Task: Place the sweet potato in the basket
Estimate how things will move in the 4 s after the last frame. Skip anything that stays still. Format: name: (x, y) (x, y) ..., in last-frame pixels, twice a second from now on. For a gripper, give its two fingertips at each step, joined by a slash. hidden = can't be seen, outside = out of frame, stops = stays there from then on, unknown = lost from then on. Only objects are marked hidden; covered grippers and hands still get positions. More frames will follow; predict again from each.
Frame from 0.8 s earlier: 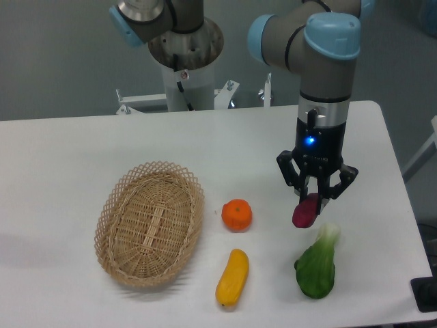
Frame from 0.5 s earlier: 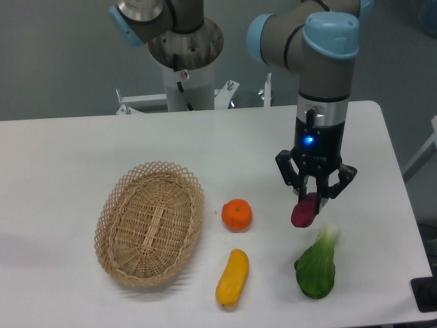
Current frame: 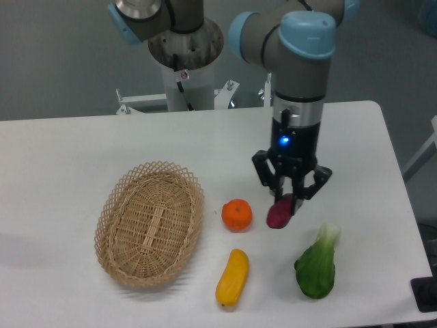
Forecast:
purple sweet potato: (281, 210) (223, 217) (165, 224) (154, 221) (150, 220) (148, 219) stops
gripper: (291, 212)/(281, 209) (229, 223)/(220, 220) (177, 220)/(168, 217) (160, 223)/(154, 217) (151, 222)/(145, 215) (157, 231)/(137, 207) (201, 226)/(170, 209) (306, 198)/(270, 181) (337, 166)/(306, 143)

